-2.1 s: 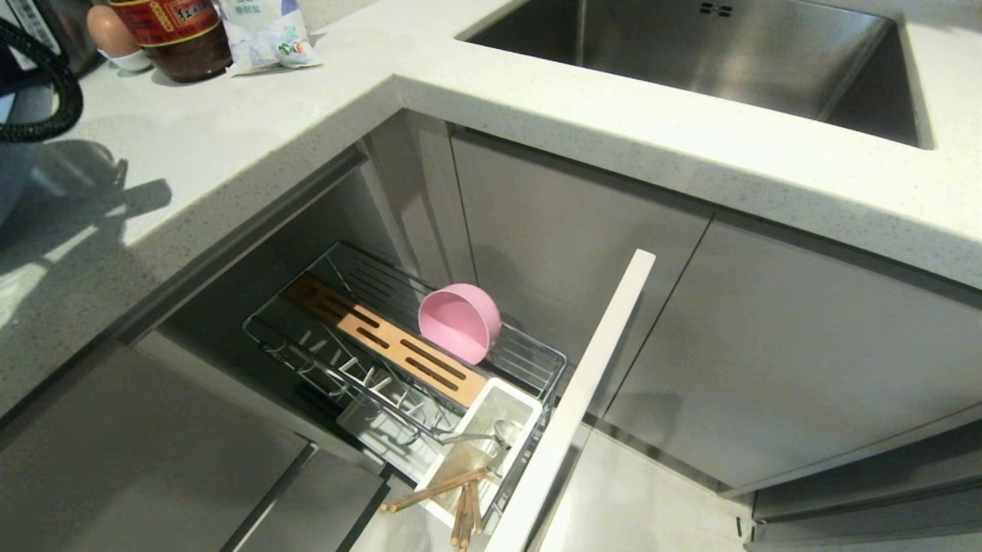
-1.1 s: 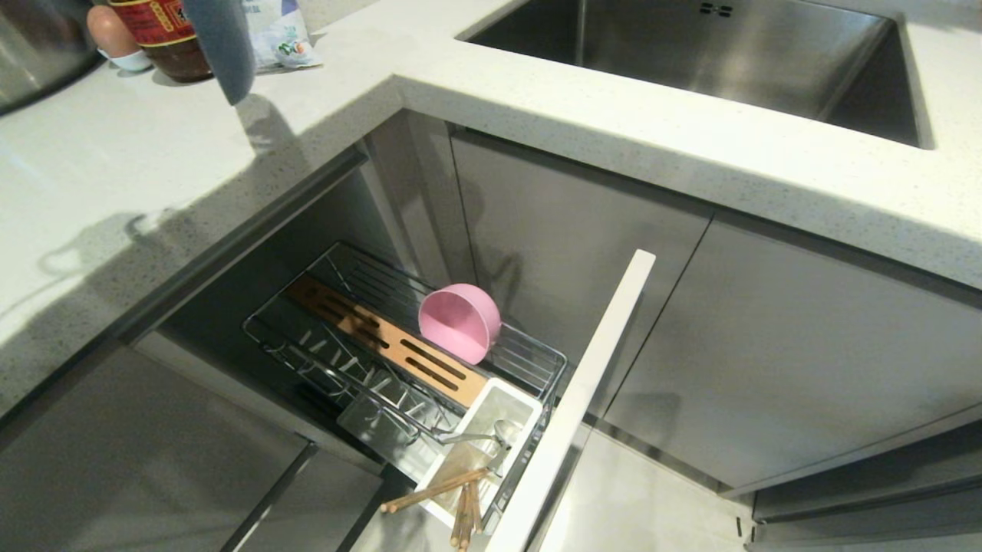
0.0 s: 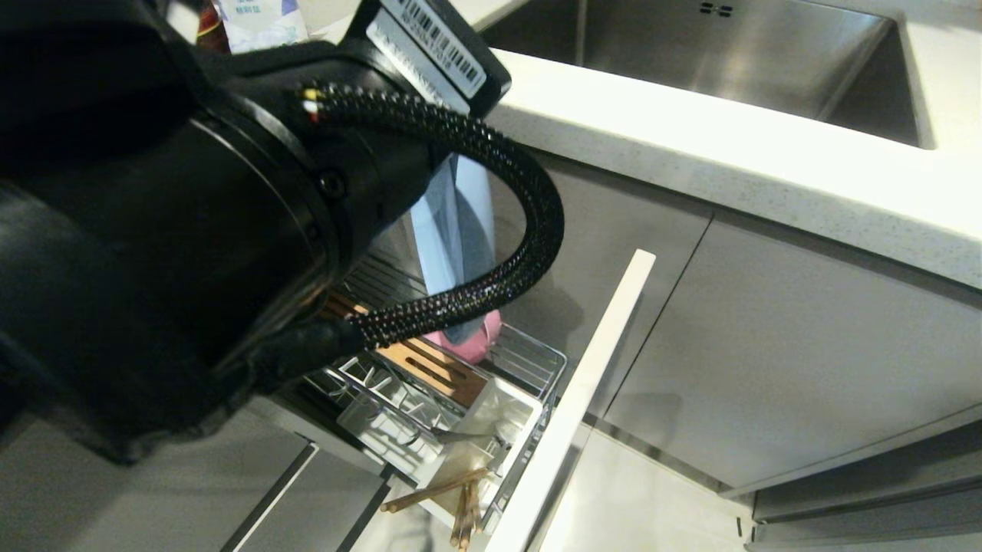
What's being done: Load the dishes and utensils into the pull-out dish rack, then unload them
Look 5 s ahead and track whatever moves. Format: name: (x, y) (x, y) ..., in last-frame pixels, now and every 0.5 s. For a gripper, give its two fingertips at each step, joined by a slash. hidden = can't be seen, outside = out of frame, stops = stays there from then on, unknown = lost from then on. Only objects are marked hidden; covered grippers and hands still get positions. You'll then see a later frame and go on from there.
blue plate: (453, 233) (441, 281) (430, 328) (411, 342) (405, 360) (402, 365) (399, 369) (396, 373) stops
robot's left gripper: (461, 84)/(464, 81) (428, 176)/(430, 174) (397, 225)/(398, 223) (380, 251)/(381, 249) (379, 278)/(380, 276) (376, 289)/(377, 287) (377, 303)/(378, 301) (380, 315)/(381, 313) (376, 328)/(388, 306) (357, 349)/(392, 292) (316, 340)/(360, 274)

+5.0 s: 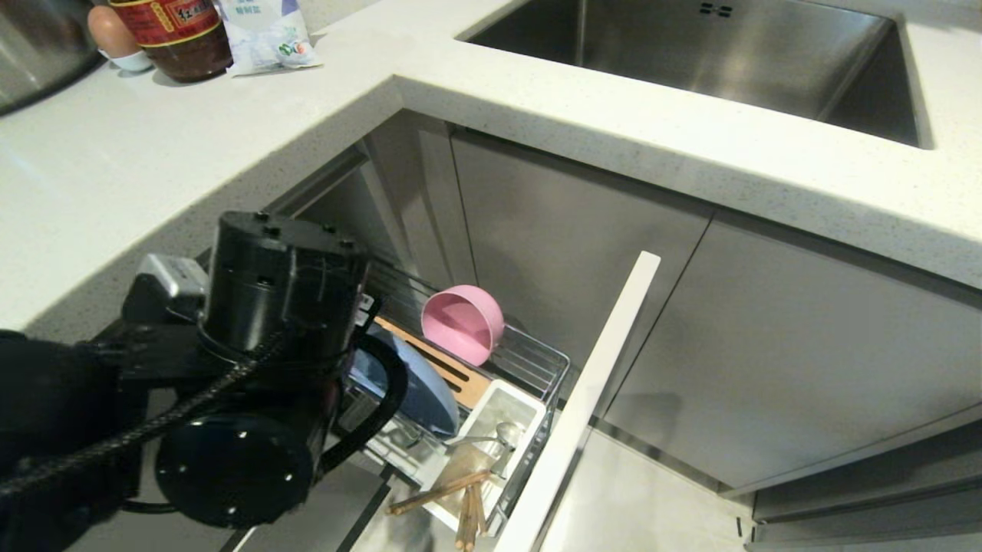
robot's left gripper: (316, 340)/(360, 274) (266, 243)/(267, 241) outside outside outside outside outside outside outside outside outside

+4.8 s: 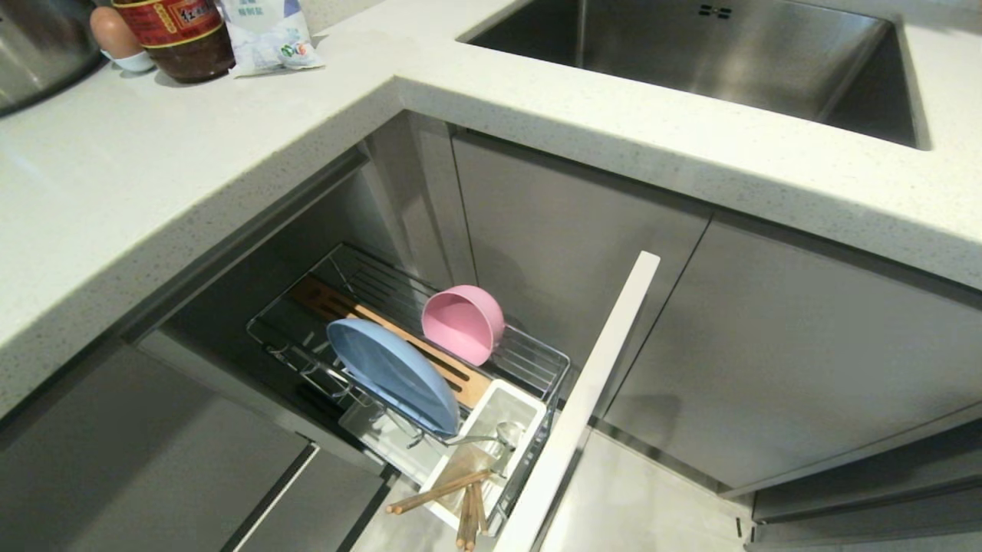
blue plate: (393, 377) (393, 377) (393, 377) (393, 377) (393, 377) (393, 377) (393, 377) (393, 377) (393, 377) (391, 376) (380, 362)
robot's left gripper: outside outside outside outside (284, 234)/(286, 233) (361, 360)/(378, 353) (367, 400)/(437, 370) (363, 389)/(445, 352) (360, 386)/(443, 347) (379, 375)/(421, 356) (395, 367)/(409, 361)

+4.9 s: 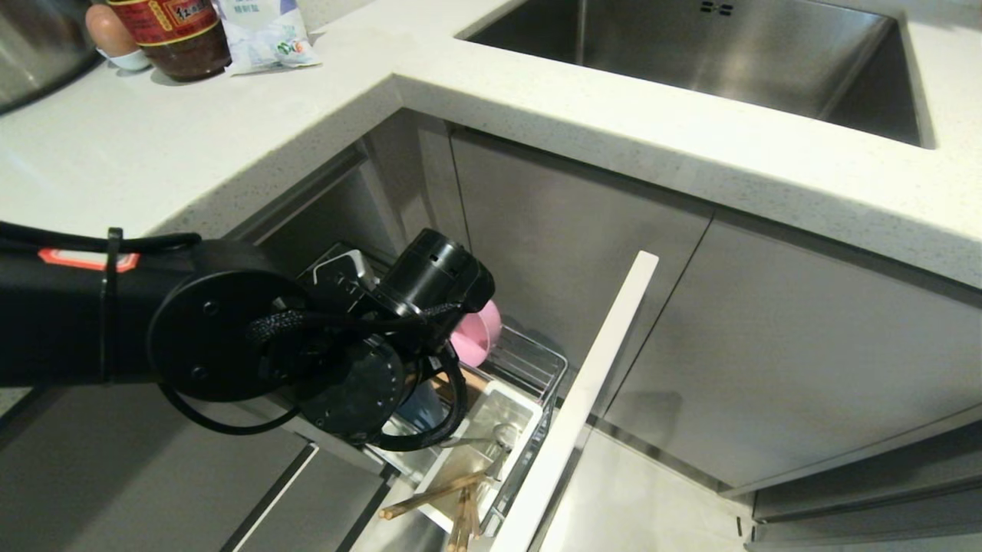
blue plate: (388, 374) (356, 328) (324, 282) (260, 213) (129, 118) (28, 86) hidden hidden hidden hidden (2, 184)
robot's left gripper: (395, 367)/(409, 361) (392, 353)/(407, 346) (370, 295)/(383, 288) (291, 214)/(304, 204) (12, 2)/outside outside outside outside outside outside outside

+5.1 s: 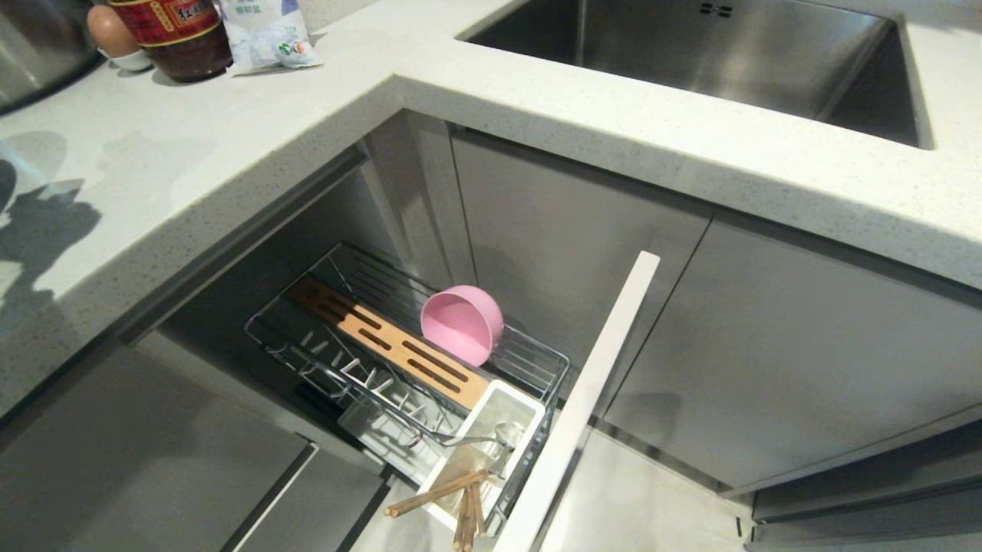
blue plate: (2, 184) (3, 180) (8, 154) (3, 157) (3, 163) (3, 163) (3, 163) hidden hidden hidden (3, 163)
robot's left gripper: outside outside outside outside outside/(28, 129) outside (211, 140)/(212, 138) (371, 234)/(372, 233) (441, 312)/(442, 312) (437, 345)/(481, 335) (445, 326)/(507, 314)

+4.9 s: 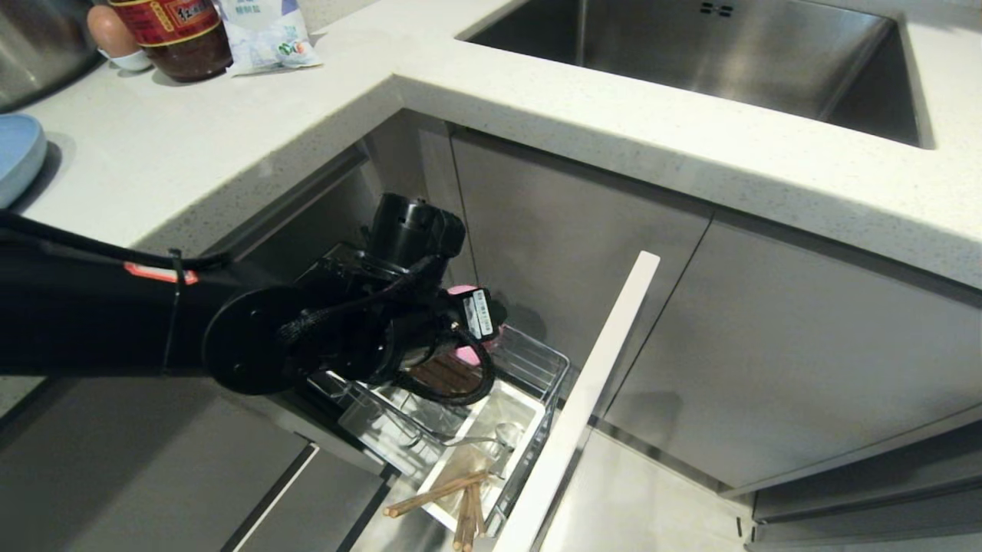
pink bowl: (462, 325) (462, 325) (462, 325) (462, 325) (462, 327) (460, 332) (440, 282) (370, 204) (204, 80) (8, 15) hidden
robot's left gripper: (442, 328)/(503, 316) (456, 311)/(522, 301) (463, 315)/(530, 304) (474, 314)/(518, 307) (499, 313)/(502, 313) (497, 306)/(501, 305) (487, 270)/(489, 270) (449, 189)/(453, 188) outside outside outside

